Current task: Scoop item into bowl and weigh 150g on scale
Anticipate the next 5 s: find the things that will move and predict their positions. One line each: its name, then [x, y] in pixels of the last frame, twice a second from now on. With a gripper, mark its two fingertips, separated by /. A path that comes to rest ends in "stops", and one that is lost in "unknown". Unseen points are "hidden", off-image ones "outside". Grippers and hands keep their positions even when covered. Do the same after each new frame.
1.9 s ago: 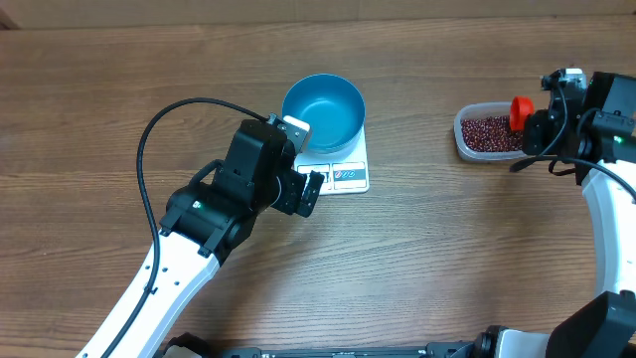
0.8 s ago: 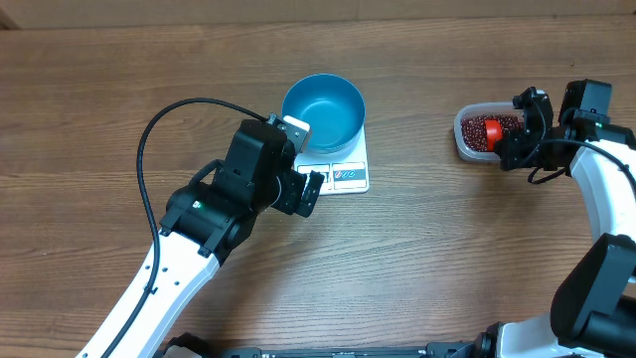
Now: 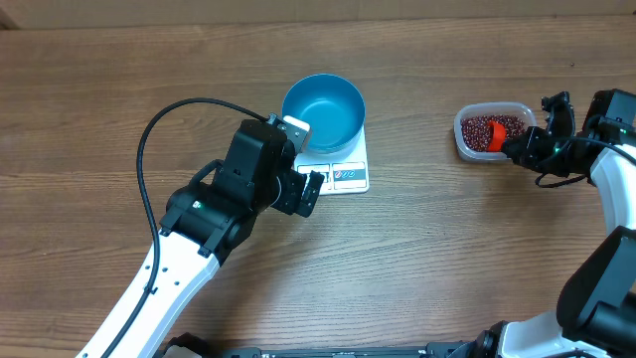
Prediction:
orange scoop with blue handle: [500, 138] [493, 135] [491, 136] [490, 137] [489, 137] [494, 137] [496, 135] [493, 130] [491, 128] [493, 117] [453, 111]
robot's right gripper: [504, 149]/[504, 149] [494, 153]/[494, 153] [501, 155]/[501, 155] [501, 158]/[501, 158] [497, 157]/[497, 157] [507, 156]/[507, 156] [513, 153]/[513, 153] [512, 150]/[512, 150] [511, 149]/[511, 149] [514, 141]/[514, 141] [476, 134]/[476, 134]

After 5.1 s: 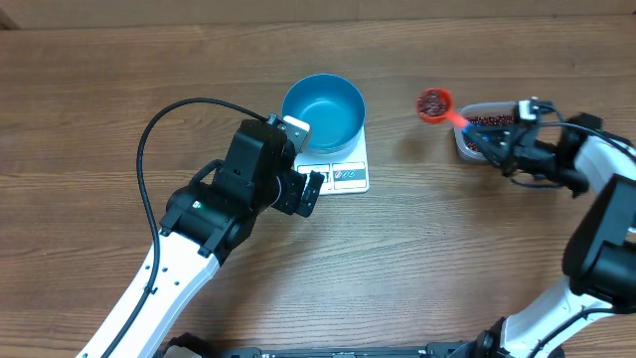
orange scoop with blue handle: [442, 110] [386, 92] [358, 98] [340, 101] [337, 100] [336, 99] [340, 92] [373, 71] [451, 62] [509, 93] [523, 117]
robot's right gripper: [464, 133]/[464, 133] [417, 111]/[417, 111] [388, 112]/[388, 112] [366, 114]/[366, 114] [368, 112]/[368, 112] [369, 109]/[369, 109] [373, 110]/[373, 110] [404, 79]/[404, 79] [464, 91]/[464, 91] [523, 125]/[523, 125] [524, 136]/[524, 136]

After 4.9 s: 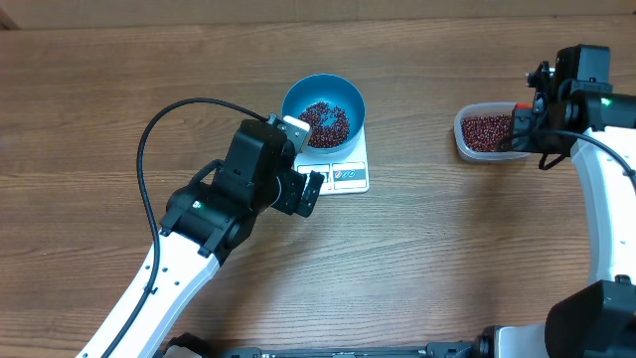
orange scoop with blue handle: [524, 115] [521, 125] [511, 131] [504, 134] [495, 137] [488, 135] [488, 134] [488, 134] [490, 133] [492, 130] [480, 125]
robot's right gripper: [524, 137]/[524, 137] [514, 143]/[514, 143] [510, 145]/[510, 145] [503, 144]/[503, 144] [492, 143]/[492, 143] [489, 142]/[489, 142] [493, 150]/[493, 150] [489, 148]/[489, 148] [499, 148]/[499, 148] [512, 147]/[512, 147] [515, 146]/[515, 146]

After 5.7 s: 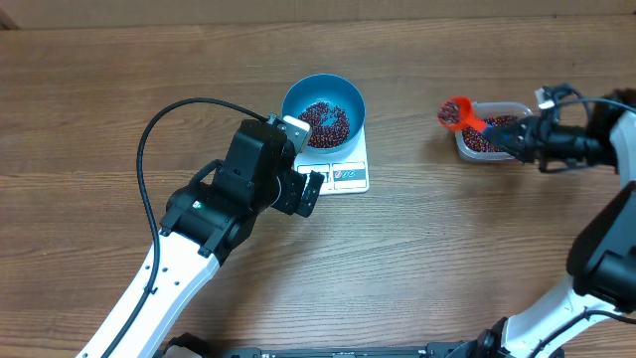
orange scoop with blue handle: [463, 117] [403, 100] [363, 91] [340, 105] [337, 103] [335, 92] [348, 78] [398, 73] [488, 92] [530, 101] [528, 105]
robot's right gripper: [484, 135]/[484, 135] [428, 117]/[428, 117] [391, 110]/[391, 110] [366, 121]/[366, 121] [362, 116]/[362, 116] [365, 111]/[365, 111] [375, 98]/[375, 98] [407, 87]/[407, 87] [511, 117]/[511, 117] [523, 132]/[523, 132] [521, 133]/[521, 133]

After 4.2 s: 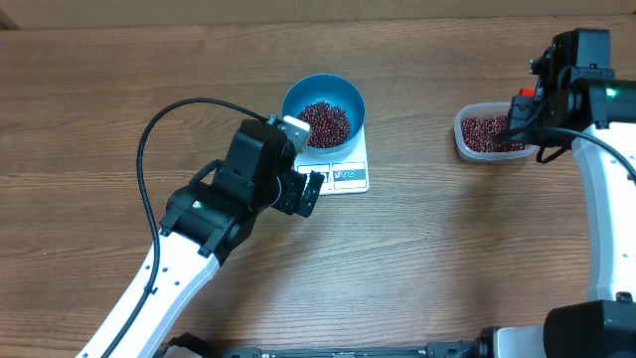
robot's right gripper: [523, 130]/[523, 130] [523, 130]/[523, 130] [518, 137]/[519, 137] [516, 131]/[522, 132] [518, 128]/[521, 129] [519, 123]/[520, 123] [518, 121]/[520, 121] [517, 122]/[518, 122] [518, 115]/[519, 115] [518, 114]/[518, 114] [510, 123]/[510, 123]

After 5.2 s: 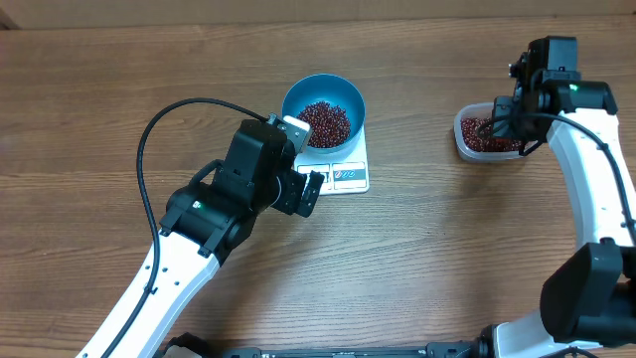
orange scoop with blue handle: hidden hidden hidden [503, 134] [496, 136] [495, 135] [493, 134] [489, 132] stops
robot's right gripper: [508, 126]/[508, 126] [511, 127]/[511, 127] [514, 130]/[514, 130] [504, 134]/[504, 134] [495, 134]/[495, 134] [499, 133]/[499, 133] [495, 135]/[495, 135] [496, 134]/[496, 134] [497, 136]/[497, 136] [508, 139]/[508, 139] [513, 138]/[513, 138]

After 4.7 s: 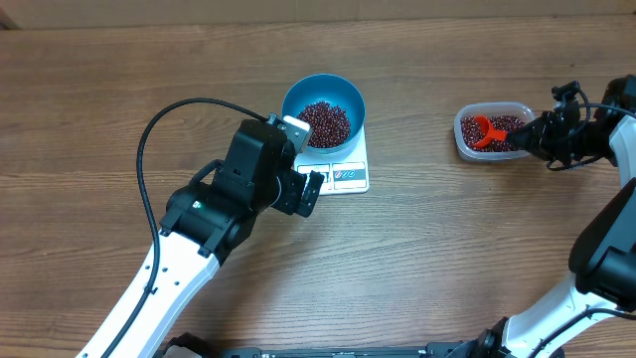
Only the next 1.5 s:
robot's right gripper: [509, 139]/[509, 139] [521, 138]/[521, 138] [526, 135]/[526, 135] [521, 134]/[521, 134]

